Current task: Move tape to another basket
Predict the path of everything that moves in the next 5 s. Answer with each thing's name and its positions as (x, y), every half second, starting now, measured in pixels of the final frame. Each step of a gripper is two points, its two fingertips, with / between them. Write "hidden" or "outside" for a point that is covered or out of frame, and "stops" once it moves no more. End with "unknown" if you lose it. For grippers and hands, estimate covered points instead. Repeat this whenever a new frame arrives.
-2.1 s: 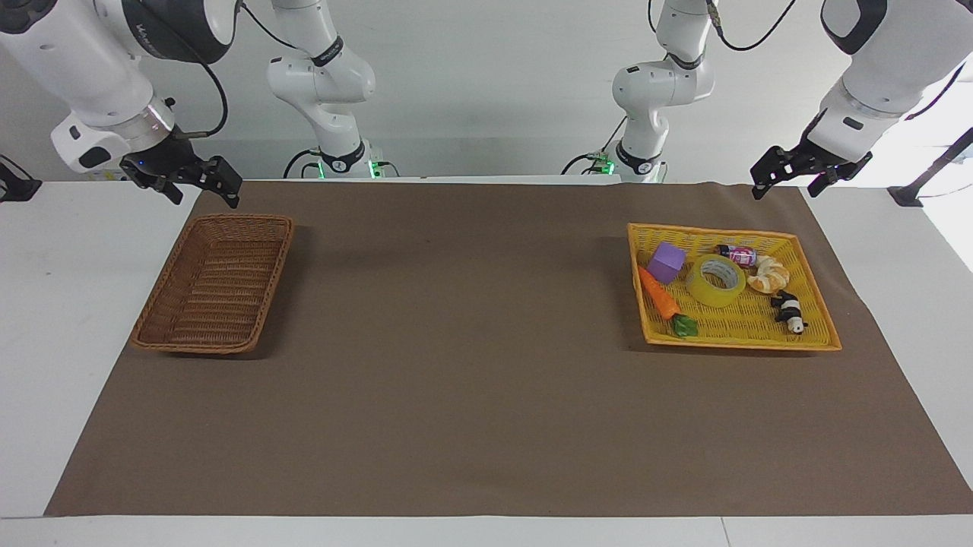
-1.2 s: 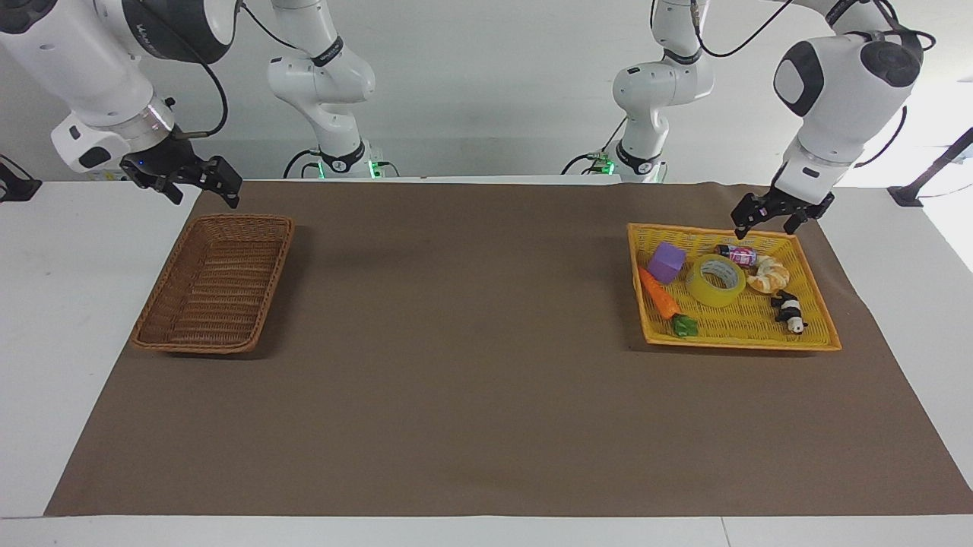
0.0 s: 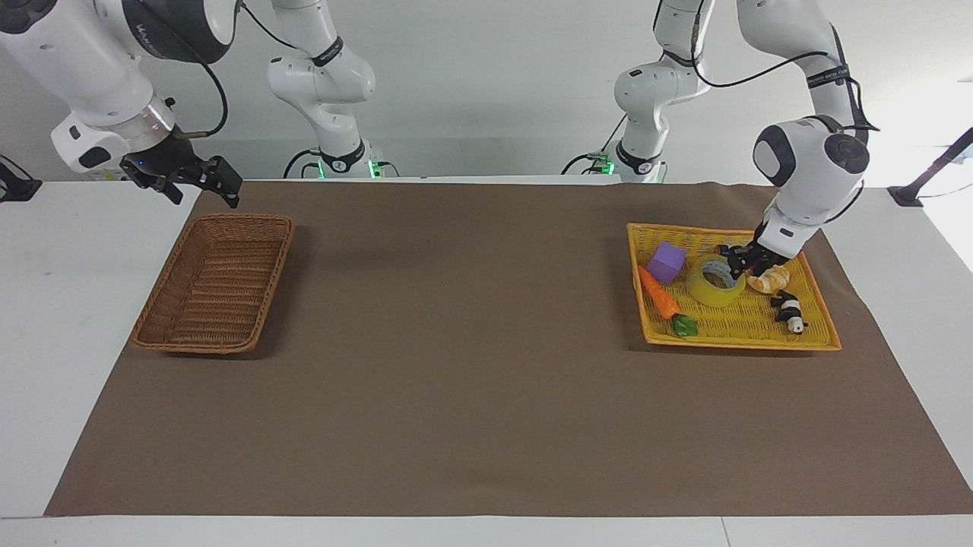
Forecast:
yellow tape roll: (716, 280) (716, 280) (716, 280) (716, 279) (710, 272) (689, 243) (592, 218) (541, 202) (536, 200) (528, 196) (528, 198)
robot's left gripper: (736, 277)/(757, 274) (729, 279)/(750, 276) (726, 279)/(744, 277) (720, 282)/(735, 280) (729, 280)/(737, 279) (704, 247)/(714, 246) (600, 223)/(609, 223) (554, 211)/(564, 211) (547, 208)/(557, 208) (540, 205)/(549, 206) (539, 206)/(549, 206)
robot's right gripper: (181, 200)/(233, 203) (181, 200)/(233, 203) (181, 200)/(233, 203) (181, 200)/(233, 203) (181, 200)/(233, 203) (181, 200)/(233, 203) (204, 200)/(255, 195) (325, 217)/(352, 194) (451, 198)/(479, 170) (487, 196)/(516, 170) (493, 194)/(518, 173)

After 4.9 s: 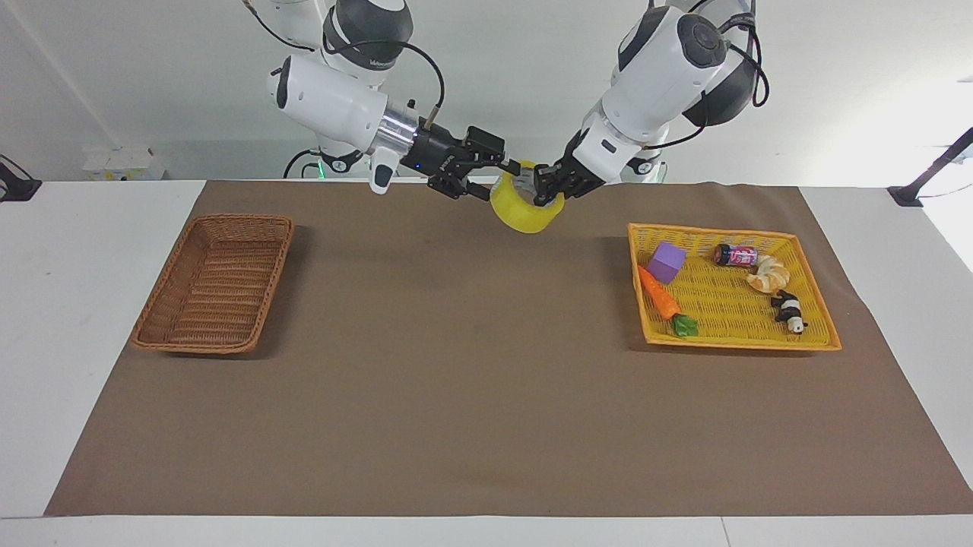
yellow tape roll: (528, 198) (528, 198) (527, 198) (476, 205) (332, 223) (238, 241) (229, 257) (227, 265) (224, 271) (217, 281) (217, 281)
robot's left gripper: (539, 206)/(549, 206) (540, 206)/(550, 206) (533, 201)/(553, 200) (655, 206)/(694, 198) (777, 210)/(820, 205) (779, 210)/(823, 205) (774, 210)/(819, 206) (752, 206)/(802, 203) (745, 209)/(795, 207) stops
robot's right gripper: (490, 195)/(518, 171) (499, 193)/(516, 179) (498, 193)/(516, 179) (496, 194)/(513, 180) (345, 220)/(357, 207) (216, 234)/(224, 221) (210, 253)/(219, 242) (209, 262)/(219, 251) (202, 267)/(218, 249) (166, 260)/(203, 234) (171, 214)/(222, 198)

